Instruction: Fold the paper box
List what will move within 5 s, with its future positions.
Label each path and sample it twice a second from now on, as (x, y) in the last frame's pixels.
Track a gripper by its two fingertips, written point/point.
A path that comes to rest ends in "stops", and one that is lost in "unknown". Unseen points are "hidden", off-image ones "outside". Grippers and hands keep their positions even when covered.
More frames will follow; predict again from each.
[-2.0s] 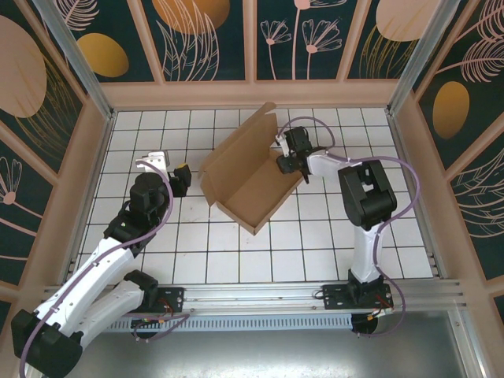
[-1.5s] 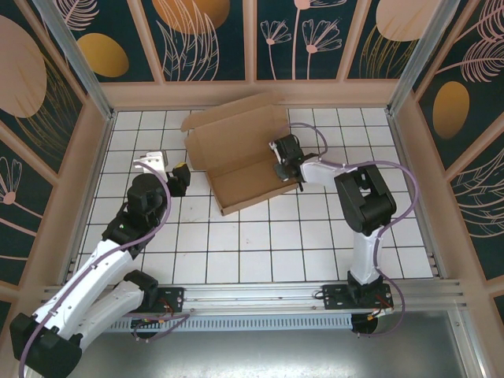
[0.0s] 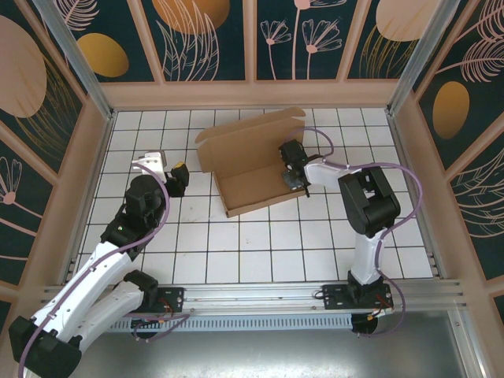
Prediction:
robot's left gripper: (163, 164)/(180, 163) (160, 164)/(179, 162) (163, 170)/(184, 169) (162, 169)/(188, 169) (166, 171)/(194, 173) (161, 173)/(191, 175) (159, 173)/(188, 174) (168, 173)/(193, 174) (193, 187)/(210, 184) (204, 186)/(218, 185) (207, 187)/(214, 187)
robot's right gripper: (297, 179)/(300, 178) (295, 173)/(309, 169) (287, 148)/(300, 147) (286, 167)/(299, 166) (281, 173)/(296, 171) (287, 179)/(300, 177) (267, 193)/(276, 191) (259, 211)/(269, 208) (296, 186)/(308, 187) stops

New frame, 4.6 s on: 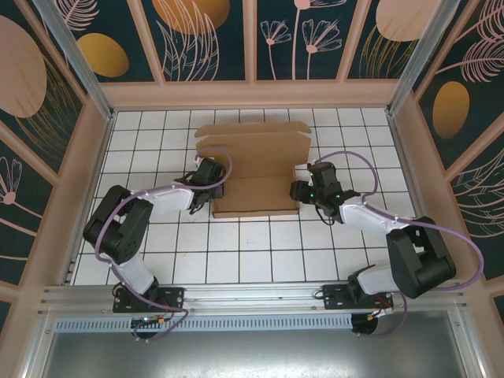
brown cardboard box: (254, 169) (251, 169) (247, 171) (247, 171) (247, 171) (247, 171) (247, 171) (247, 171) (246, 169) (244, 168) (241, 173)
robot's left gripper: (204, 186)/(217, 185) (207, 186)/(211, 187) (203, 188)/(208, 189) (196, 186)/(212, 189) (175, 174)/(201, 173) (163, 155)/(187, 160) (175, 150)/(195, 160) (180, 142)/(198, 151) (189, 143)/(199, 149) (195, 147)/(195, 148) (192, 156)/(193, 156)
robot's right gripper: (294, 188)/(307, 190) (297, 187)/(309, 188) (300, 184)/(312, 185) (299, 181)/(314, 182) (297, 151)/(316, 148) (312, 148)/(329, 139) (302, 156)/(315, 144) (299, 144)/(311, 133) (292, 145)/(297, 139) (288, 144)/(288, 144) (283, 149)/(283, 149)

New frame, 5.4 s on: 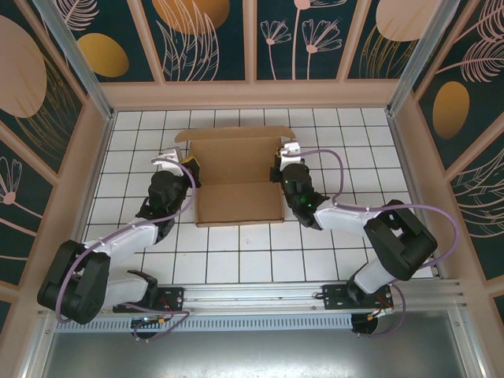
brown cardboard box: (237, 176) (233, 179) (233, 181) (234, 190) (236, 197) (236, 205) (235, 208) (236, 202) (235, 193) (236, 187) (241, 193)
robot's left gripper: (192, 158)/(194, 157) (191, 162)/(193, 161) (191, 163)/(193, 162) (191, 173)/(192, 173) (193, 182)/(193, 182) (192, 190)/(192, 190) (193, 193)/(193, 193) (196, 192)/(196, 192) (195, 186)/(195, 186) (197, 184)/(197, 184) (200, 191)/(200, 191)
robot's right gripper: (280, 152)/(280, 152) (275, 155)/(275, 155) (277, 157)/(277, 157) (279, 167)/(279, 167) (280, 175)/(280, 175) (280, 186)/(280, 186) (280, 191)/(280, 191) (278, 185)/(279, 185) (269, 169)/(273, 168) (270, 166)/(274, 166) (275, 191)/(281, 190)

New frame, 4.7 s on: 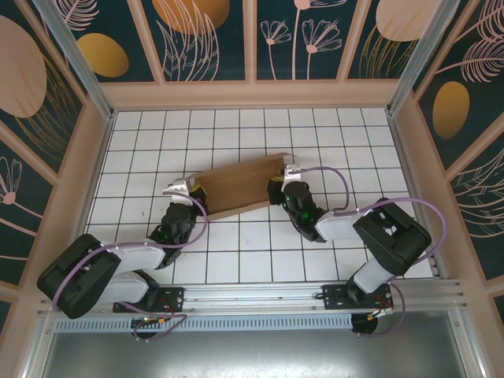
brown cardboard box: (239, 187) (243, 197) (243, 196) (245, 195) (248, 192) (252, 187) (255, 187) (257, 189) stops
robot's left gripper: (199, 185)/(199, 185) (199, 191)/(199, 191) (200, 188)/(200, 188) (203, 187)/(203, 187) (201, 189)/(212, 189) (187, 200)/(198, 197) (191, 177)/(207, 173) (221, 174)/(229, 172) (235, 180)/(239, 179) (203, 162)/(218, 157) (214, 169)/(225, 167)
robot's right gripper: (272, 179)/(276, 178) (274, 194)/(285, 191) (294, 195)/(301, 193) (285, 149)/(285, 149) (259, 165)/(261, 165) (263, 181)/(269, 180) (261, 193)/(264, 192) (268, 192)/(274, 191) (301, 188)/(302, 188) (295, 180)/(311, 184) (299, 188)/(315, 193)

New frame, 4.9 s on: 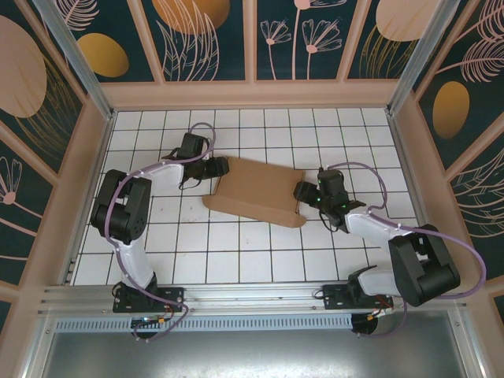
robot's left gripper: (212, 171)/(225, 168) (219, 169)/(225, 166) (220, 168)/(224, 166) (218, 168)/(222, 166) (203, 171)/(212, 165) (216, 199)/(226, 187) (219, 207)/(227, 193) (223, 203)/(229, 190) (219, 195)/(228, 184) (223, 174)/(241, 180) (224, 190)/(237, 208)
robot's right gripper: (299, 188)/(314, 193) (299, 186)/(316, 196) (291, 187)/(305, 197) (285, 185)/(295, 196) (285, 185)/(289, 192) (281, 192)/(285, 199) (280, 191)/(283, 199) (276, 192)/(278, 201) (279, 190)/(281, 199) stops

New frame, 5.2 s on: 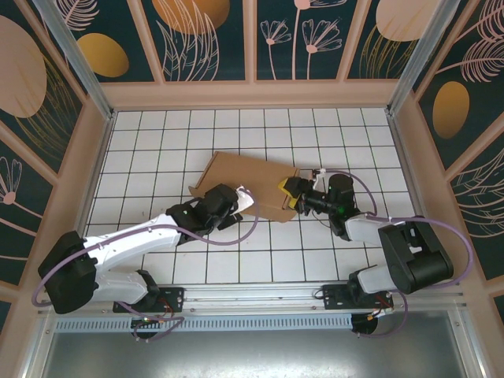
brown cardboard box: (247, 186) (241, 179) (237, 178) (234, 177) (230, 176) (235, 181) (239, 195) (248, 206) (252, 208) (251, 203) (254, 200)
robot's left gripper: (225, 191)/(236, 209) (225, 182)/(232, 200) (226, 182)/(229, 200) (226, 173)/(228, 183) (225, 176)/(226, 187) (229, 180)/(232, 192) (233, 194)/(236, 207) (241, 203)/(243, 217) (246, 204)/(247, 218) (249, 193)/(251, 215) (250, 180)/(254, 205)
robot's right gripper: (279, 185)/(281, 194) (275, 179)/(276, 189) (271, 182)/(272, 192) (270, 174)/(269, 185) (272, 170)/(273, 187) (291, 165)/(298, 182) (309, 170)/(319, 184) (315, 170)/(326, 181) (289, 191)/(292, 194) (286, 197)/(289, 201) (288, 193)/(293, 199)

